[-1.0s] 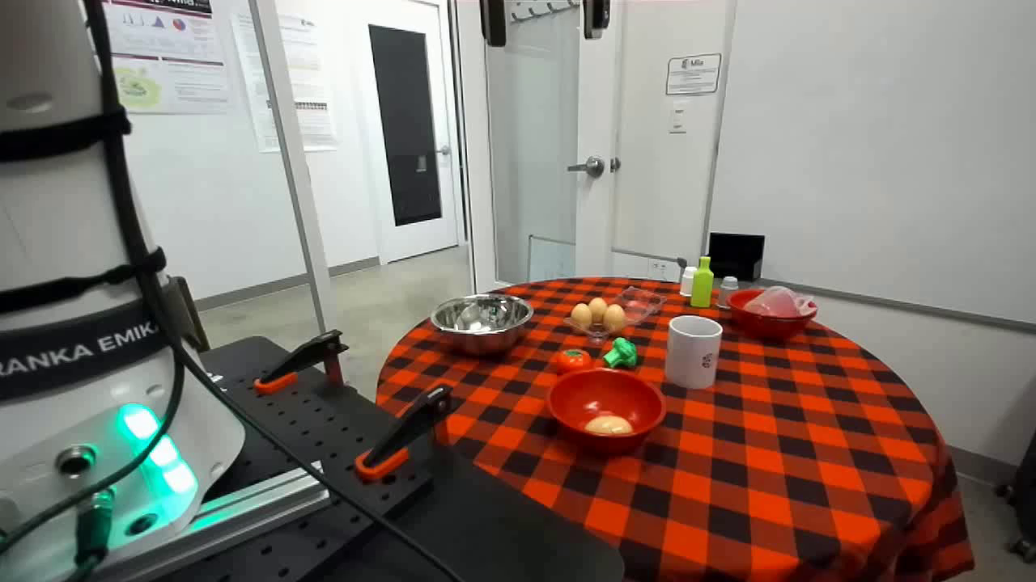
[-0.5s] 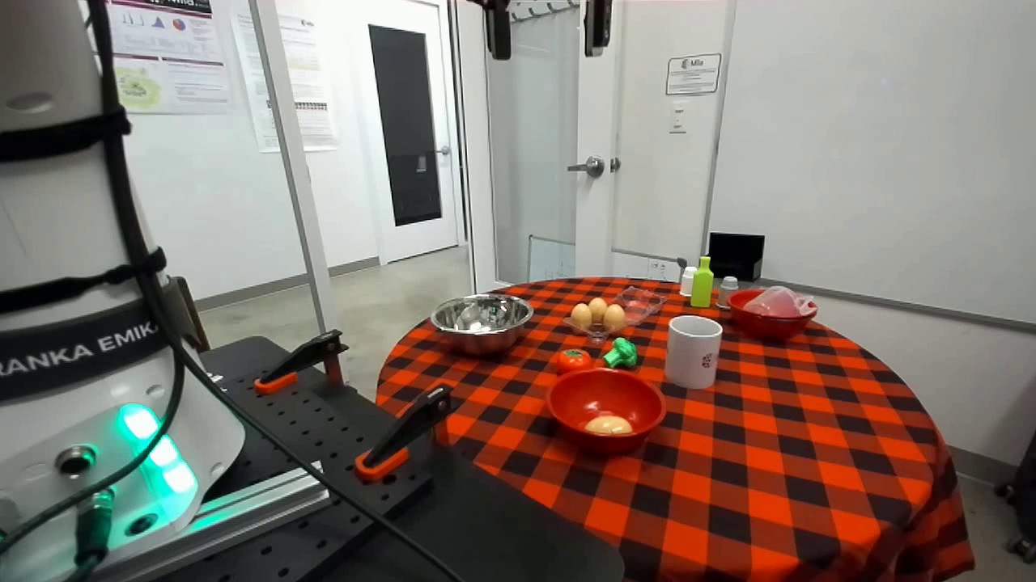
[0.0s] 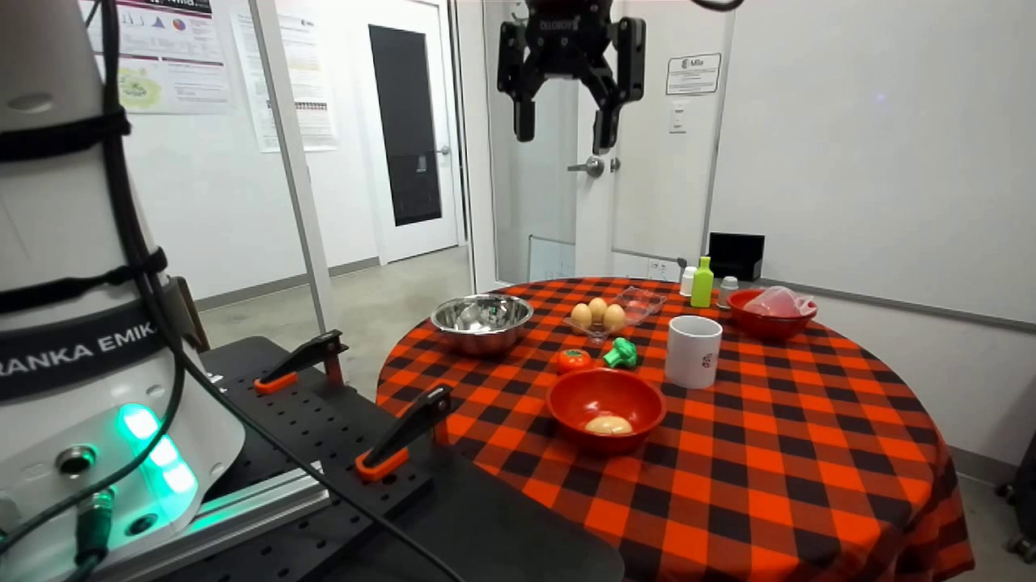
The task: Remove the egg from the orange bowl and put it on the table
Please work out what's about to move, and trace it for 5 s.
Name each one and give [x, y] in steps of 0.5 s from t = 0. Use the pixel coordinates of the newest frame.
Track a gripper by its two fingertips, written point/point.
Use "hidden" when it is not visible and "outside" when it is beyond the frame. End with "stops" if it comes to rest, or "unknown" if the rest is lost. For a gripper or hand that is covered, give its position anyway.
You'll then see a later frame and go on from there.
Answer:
gripper: [598, 156]/[528, 145] [605, 237]/[554, 218] [581, 312]/[552, 289] [581, 356]/[565, 328] [591, 391]/[585, 357] [607, 416]/[600, 380] [616, 429]/[608, 392] [616, 436]/[608, 398] [611, 442]/[604, 405] [609, 441]/[605, 421] [608, 435]/[604, 416]

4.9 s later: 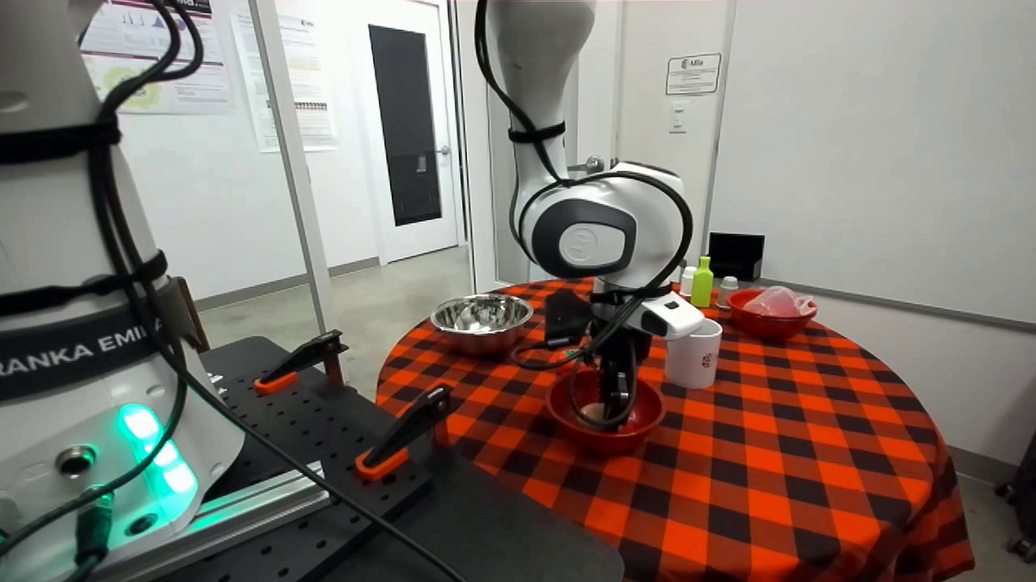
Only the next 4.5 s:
brown egg: [604, 419] [584, 394] [554, 366] [527, 350] [514, 358] [527, 371] [531, 371] [523, 370] [518, 370] [513, 370]
gripper: [610, 439]/[606, 419] [598, 412]/[588, 395] [577, 373]/[559, 360] [539, 358]/[516, 348] [530, 370]/[506, 363] [542, 382]/[519, 375] [550, 383]/[522, 375] [560, 382]/[514, 369] [559, 359]/[511, 348] [568, 330]/[517, 321]

